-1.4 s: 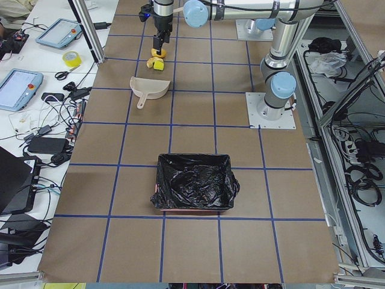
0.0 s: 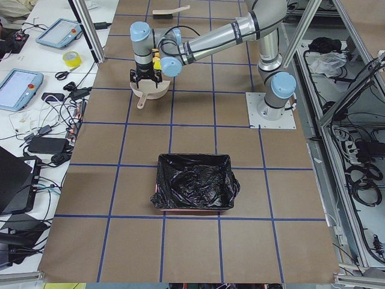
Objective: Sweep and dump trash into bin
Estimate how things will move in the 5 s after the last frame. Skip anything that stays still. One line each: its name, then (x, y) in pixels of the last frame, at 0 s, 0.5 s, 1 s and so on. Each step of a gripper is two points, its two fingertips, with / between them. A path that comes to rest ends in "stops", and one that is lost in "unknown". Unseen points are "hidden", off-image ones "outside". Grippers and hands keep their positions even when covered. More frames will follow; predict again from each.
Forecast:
robot's left gripper: (139, 90)/(156, 90) (136, 100)/(153, 99) (134, 101)/(150, 101) (135, 102)/(151, 101) (139, 103)/(148, 102) (140, 103)/(146, 103) (141, 102)/(147, 102) (141, 99)/(147, 99) stops
robot's right gripper: outside outside (180, 3)/outside (182, 11)/(180, 4) (185, 11)/(184, 5) (184, 11)/(183, 5) (184, 12)/(183, 6) (184, 12)/(183, 7) (183, 12)/(183, 10) (183, 11)/(183, 9) (180, 10)/(180, 8)

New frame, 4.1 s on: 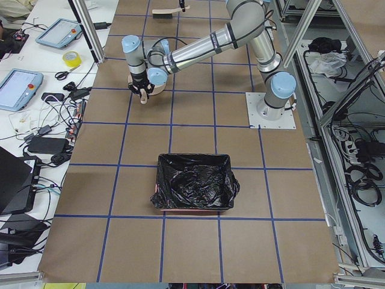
beige hand brush with black bristles: (168, 12) (166, 11) (164, 15) (163, 23) (162, 31) (170, 43) hidden hidden hidden hidden hidden
robot's right gripper: (183, 12)/(183, 10) (182, 11)/(182, 9) (179, 11)/(179, 9) (178, 25)/(178, 22) (181, 38)/(182, 36) (184, 45)/(185, 43) (183, 49)/(184, 46) (179, 56)/(180, 54) (173, 67)/(174, 64) (169, 74)/(170, 72) (168, 77)/(170, 75)

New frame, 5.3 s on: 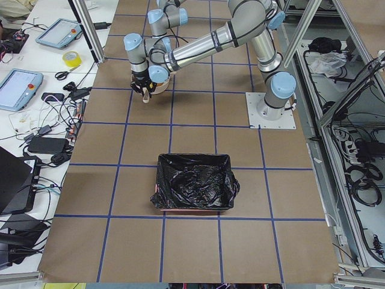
beige dustpan: (150, 84) (150, 83) (149, 82) (148, 87) (155, 110) (166, 131) (176, 150) (181, 163) (186, 176) (191, 185) (195, 188)
beige hand brush with black bristles: hidden hidden hidden (156, 31) (163, 14) (163, 13) (163, 11) (165, 11) stops
orange potato-shaped item: hidden hidden hidden (152, 79) (161, 102) (175, 127) (187, 149) (191, 164) (195, 180) (200, 185) (208, 177)
yellow and green sponge: hidden hidden hidden (149, 84) (152, 105) hidden hidden hidden hidden (180, 183) (188, 183)
robot's left gripper: (145, 98)/(150, 97) (146, 97)/(151, 96) (144, 95)/(150, 95) (142, 101)/(148, 100) (146, 127)/(152, 127) (161, 161)/(168, 162) (163, 186)/(171, 188) (158, 199)/(166, 203) (156, 200)/(162, 206) (155, 201)/(161, 207) (162, 193)/(168, 199)
robot's right gripper: (168, 77)/(170, 75) (168, 68)/(169, 65) (169, 48)/(170, 46) (176, 28)/(177, 25) (179, 14)/(180, 11) (179, 11)/(179, 9) (180, 10)/(179, 8) (181, 10)/(181, 8) (182, 10)/(182, 8) stops

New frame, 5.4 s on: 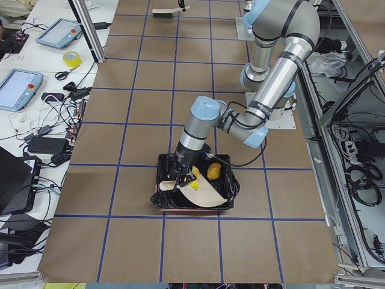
beige dustpan: (199, 190) (199, 189) (202, 184) (204, 179) (206, 176) (199, 161) (189, 134) (178, 104) (166, 86) (157, 78) (150, 80)
yellow and green sponge: (193, 183) (194, 178) (201, 176) (208, 175) hidden hidden (217, 187) stops
pale croissant: (194, 173) (195, 174) (199, 172) (204, 170) stops
robot's left gripper: (169, 186)/(174, 191) (170, 178)/(175, 184) (175, 169)/(181, 174) (181, 161)/(187, 166) (182, 159)/(189, 163) (171, 156)/(178, 161) (161, 132)/(168, 138) (155, 112)/(162, 116) (144, 96)/(151, 100) (139, 91)/(146, 93) (135, 94)/(141, 94)
robot's right gripper: (184, 12)/(184, 10) (183, 12)/(183, 8) (183, 11)/(183, 4) outside outside outside outside outside outside outside outside

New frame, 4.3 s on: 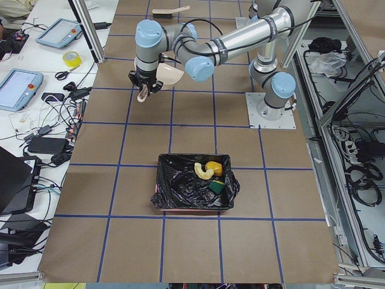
beige dustpan: (159, 76) (153, 79) (146, 81) (147, 85) (148, 88) stops
robot's left gripper: (141, 91)/(148, 93) (137, 93)/(143, 94) (136, 95)/(142, 95) (139, 101)/(145, 100) (141, 101)/(147, 101) (131, 87)/(147, 87) (133, 52)/(151, 51) (150, 37)/(166, 30) (170, 34)/(179, 23) (171, 38)/(175, 26) (172, 39)/(175, 27)

